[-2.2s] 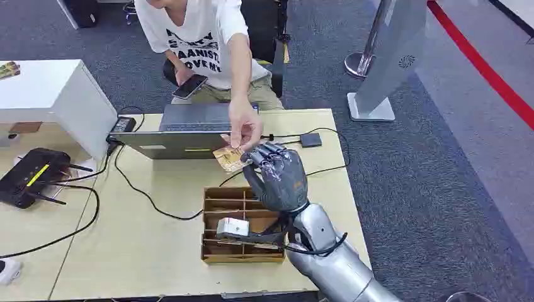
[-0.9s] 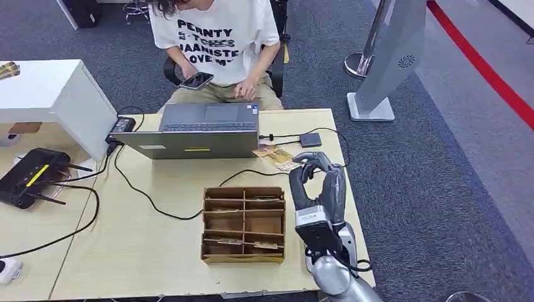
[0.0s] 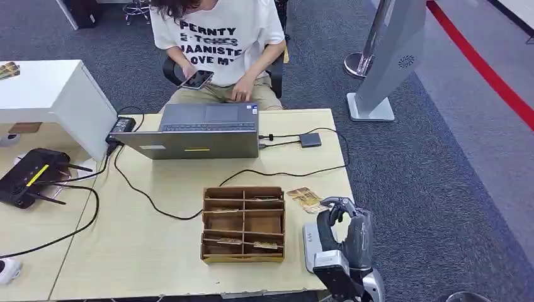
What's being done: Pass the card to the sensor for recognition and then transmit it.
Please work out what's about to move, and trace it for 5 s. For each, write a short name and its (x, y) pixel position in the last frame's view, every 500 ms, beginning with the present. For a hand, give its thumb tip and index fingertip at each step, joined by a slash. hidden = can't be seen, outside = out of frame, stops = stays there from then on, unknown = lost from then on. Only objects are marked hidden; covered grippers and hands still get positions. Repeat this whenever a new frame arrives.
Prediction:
yellow printed card: (307, 199) (303, 217) (306, 226) (322, 227) (330, 232) (331, 238) (330, 240) (329, 241) (328, 243) (325, 246) (323, 248)
robot hand: (321, 214)/(321, 203) (316, 228)/(315, 218) (319, 237)/(317, 227) (334, 238)/(332, 229) (341, 242)/(339, 234) (342, 246)/(340, 239) (341, 248)/(339, 240) (340, 250)/(339, 242) (339, 252)/(337, 243) (337, 254)/(335, 246) (334, 257)/(332, 249)

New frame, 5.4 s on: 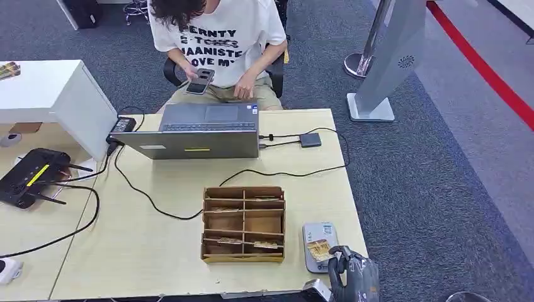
yellow printed card: (320, 250) (320, 251) (321, 251) (322, 252) (324, 252) (329, 251) (330, 233) (332, 215) (316, 191) (288, 163) (264, 137)
robot hand: (332, 259)/(330, 251) (333, 262)/(330, 252) (334, 263)/(332, 254) (335, 264)/(333, 255) (337, 264)/(334, 255) (341, 260)/(340, 251) (342, 244)/(342, 234) (343, 228)/(344, 217) (328, 203)/(329, 192) (302, 174)/(301, 163) (279, 146)/(278, 135)
human hand on the right: (234, 93)/(239, 98) (234, 93)/(240, 99) (234, 93)/(240, 99) (234, 93)/(239, 99) (234, 94)/(240, 100) (234, 93)/(239, 99) (235, 94)/(240, 100) (236, 96)/(241, 101) (234, 90)/(243, 97) (232, 80)/(246, 90) (234, 77)/(249, 93)

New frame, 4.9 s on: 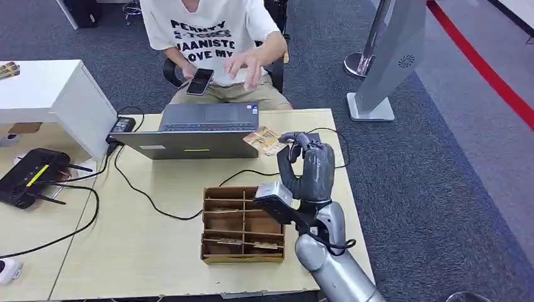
yellow printed card: (265, 141) (257, 118) (252, 95) (277, 115) (275, 123) stops
robot hand: (281, 150)/(279, 139) (270, 134)/(274, 115) (252, 151)/(282, 97) (248, 183)/(289, 129) (256, 196)/(266, 176) (249, 212)/(251, 198) (237, 228)/(249, 178) (235, 230)/(249, 180) (224, 240)/(226, 202) (213, 250)/(202, 224) (246, 289)/(192, 224)
human hand on the right: (229, 72)/(248, 85) (246, 88)/(252, 109) (247, 82)/(255, 87) (273, 113)/(280, 117) (272, 117)/(280, 121) stops

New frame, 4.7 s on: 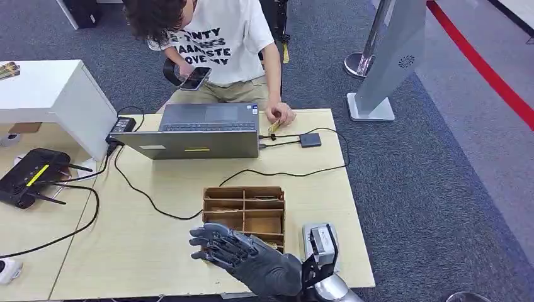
black smartphone: (195, 78) (196, 78) (196, 78) (196, 78) (196, 78) (195, 78) (195, 78) (196, 77) (198, 76) (203, 75) (210, 78)
robot hand: (209, 254)/(193, 233) (236, 275)/(208, 205) (224, 244)/(229, 189) (229, 223)/(227, 209) (232, 217)/(227, 196) (238, 211)/(232, 188) (244, 205)/(241, 188) (253, 204)/(251, 187) (263, 209)/(262, 192) (266, 215)/(265, 199) (266, 210)/(266, 195)
human hand on the left: (193, 71)/(187, 81) (193, 71)/(187, 81) (193, 71)/(187, 81) (193, 71)/(187, 81) (193, 71)/(187, 81) (192, 71)/(186, 81) (193, 70)/(187, 81) (194, 70)/(188, 80) (195, 69)/(190, 79) (200, 69)/(196, 78) (204, 74)/(202, 82)

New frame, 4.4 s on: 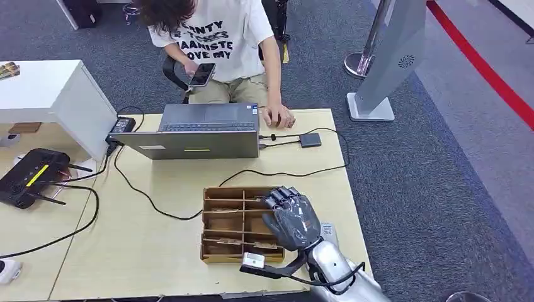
yellow printed card: (265, 199) (265, 199) (265, 199) (265, 199) (266, 199) (267, 199) (267, 197) (265, 188) (257, 166) (250, 143) (250, 123)
black smartphone: (202, 74) (208, 77) (216, 79) (224, 80) (220, 80) (214, 79) (211, 78) (210, 78) (207, 80) stops
robot hand: (265, 216)/(264, 200) (266, 211)/(266, 196) (268, 205)/(268, 191) (271, 200)/(271, 186) (272, 205)/(271, 191) (274, 204)/(273, 193) (275, 203)/(274, 193) (275, 197)/(273, 186) (269, 175)/(267, 164) (262, 153)/(260, 142) (252, 150)/(258, 125)
human hand on the left: (199, 68)/(194, 78) (203, 73)/(201, 81) (209, 77)/(208, 85) (216, 79)/(216, 86) (212, 79)/(212, 86) (208, 76)/(206, 84) (206, 74)/(203, 83) (205, 75)/(202, 83) (202, 76)/(198, 85) (200, 78)/(195, 87) (200, 78)/(195, 87)
human hand on the right: (266, 122)/(274, 126) (266, 123)/(274, 125) (266, 123)/(275, 124) (266, 123)/(275, 125) (267, 123)/(275, 127) (266, 123)/(275, 127) (266, 123)/(275, 127) (265, 122)/(273, 128) (258, 113)/(264, 127) (250, 104)/(255, 126) (251, 100)/(255, 120)

